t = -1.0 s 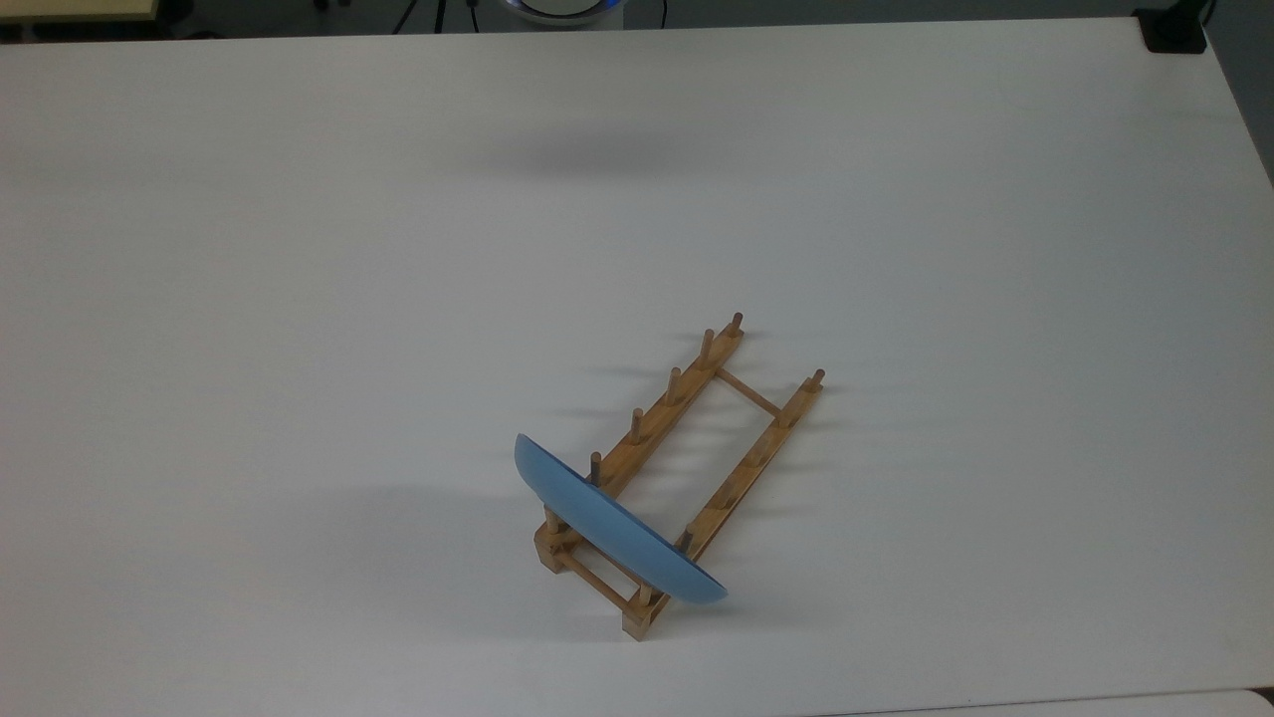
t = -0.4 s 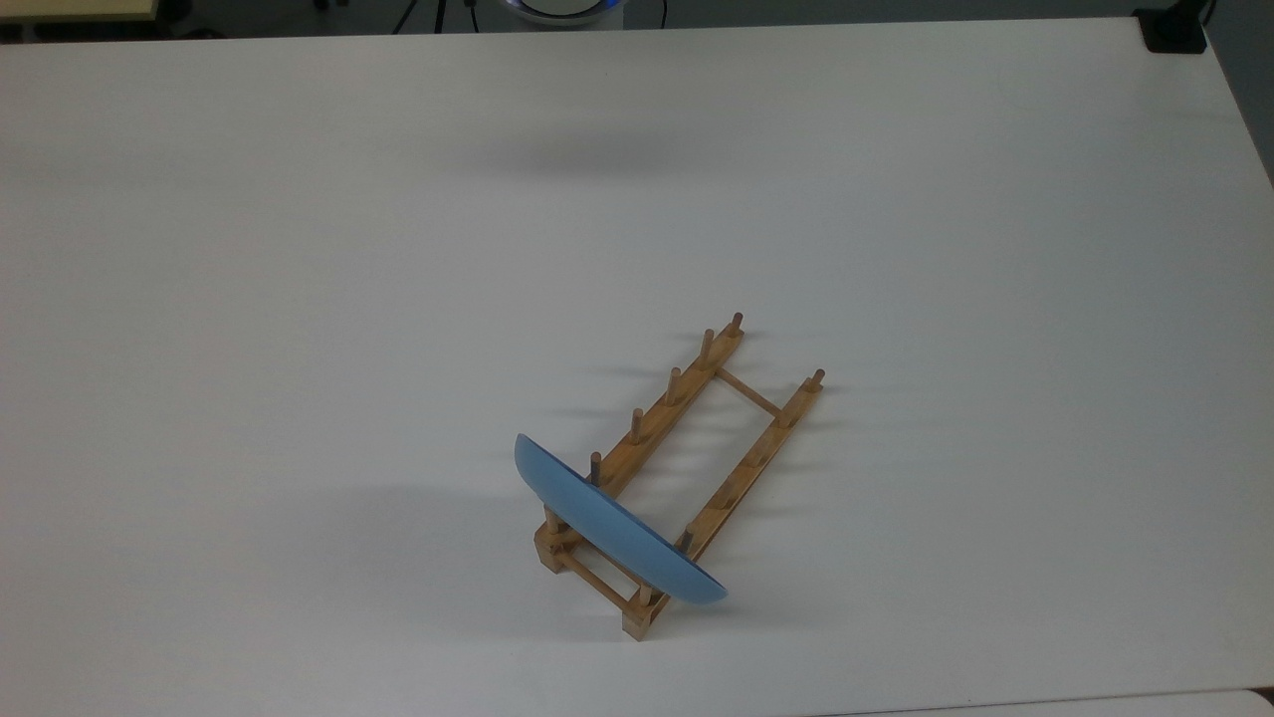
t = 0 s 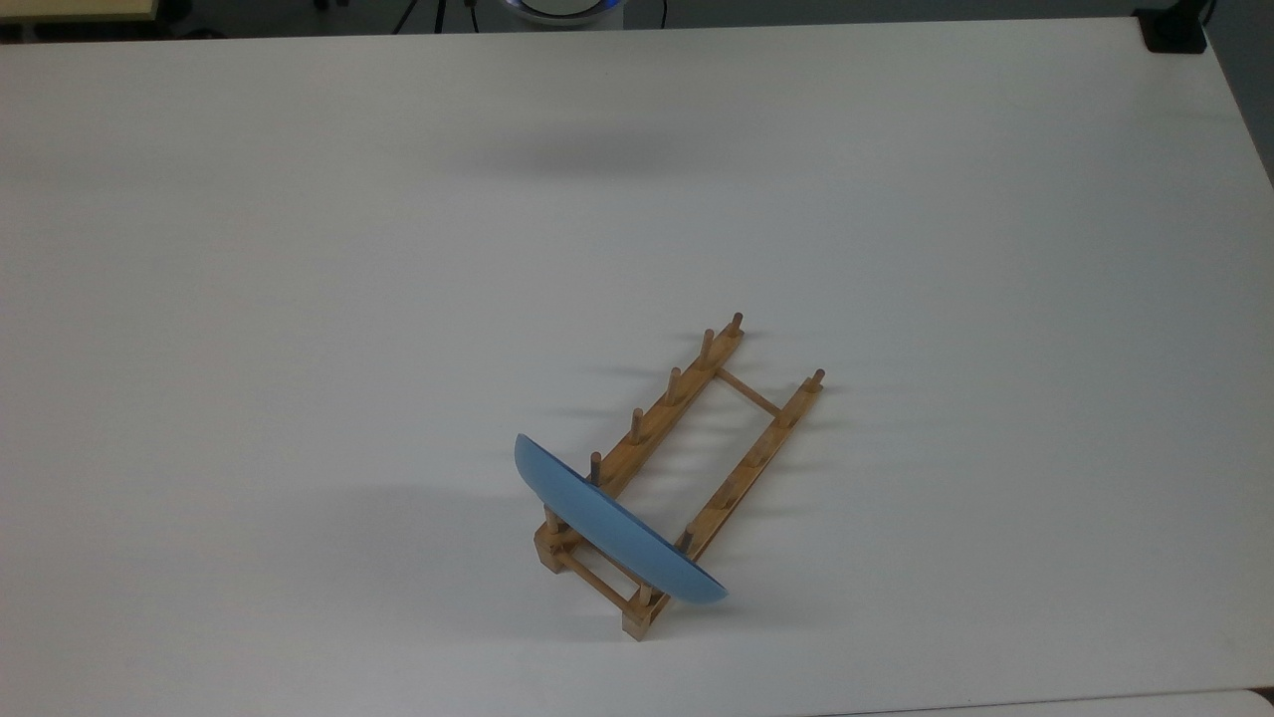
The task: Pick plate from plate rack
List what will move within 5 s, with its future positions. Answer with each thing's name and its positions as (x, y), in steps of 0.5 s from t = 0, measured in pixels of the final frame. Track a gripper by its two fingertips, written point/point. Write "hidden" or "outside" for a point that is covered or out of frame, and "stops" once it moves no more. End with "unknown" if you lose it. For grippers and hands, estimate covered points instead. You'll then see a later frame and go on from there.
blue plate: (619, 522) (619, 522) (619, 522) (619, 522) (619, 522) (619, 522) (619, 522) (625, 532) (639, 539) (635, 526) (558, 461)
gripper: outside/(466, 1) outside/(466, 1) (350, 8)/outside (328, 102)/(448, 90) (350, 281)/(471, 287) (438, 390)/(550, 399) (482, 438)/(576, 446) (515, 455)/(540, 458) (526, 465)/(532, 465) (515, 457)/(521, 458) (454, 409)/(461, 410)

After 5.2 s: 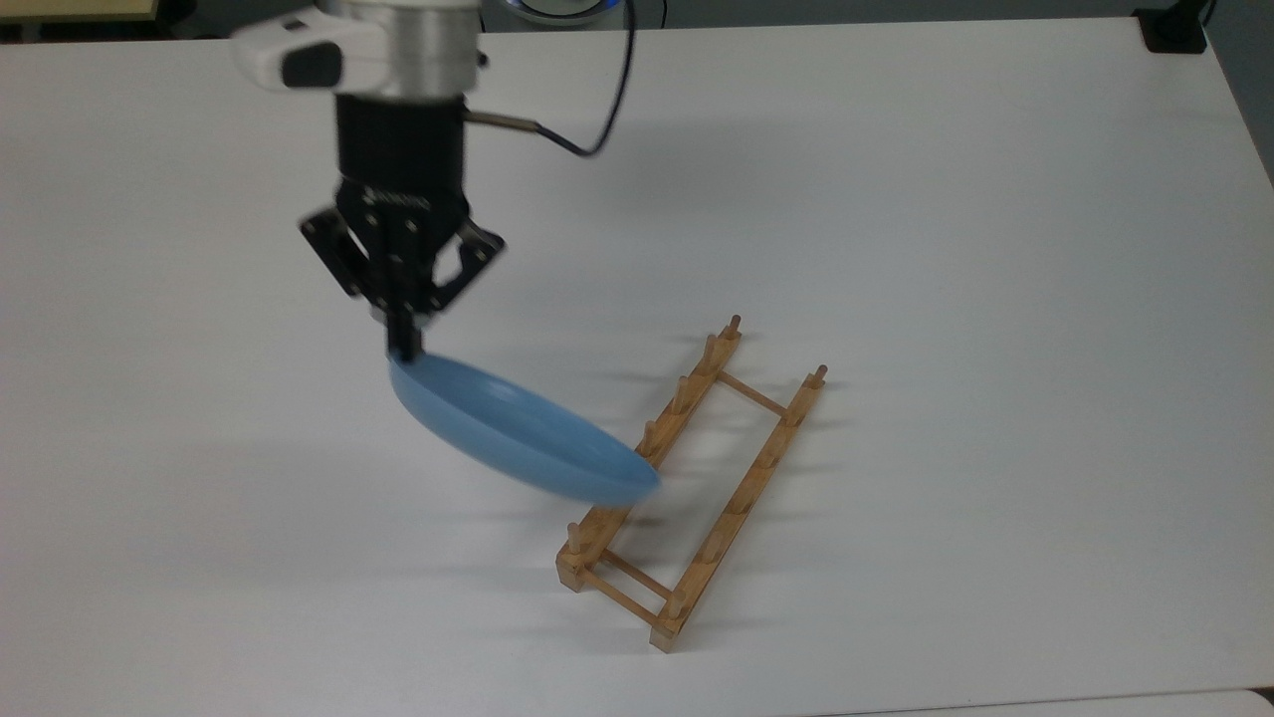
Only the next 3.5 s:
blue plate: (522, 430) (453, 244) (441, 168) (444, 179) (446, 211) stops
gripper: (398, 354)/(405, 355) (332, 196)/(338, 196) (322, 121)/(327, 119) (351, 186)/(355, 184) (356, 218)/(360, 217) (333, 225)/(373, 216) (268, 179)/(362, 173) (326, 54)/(432, 66)

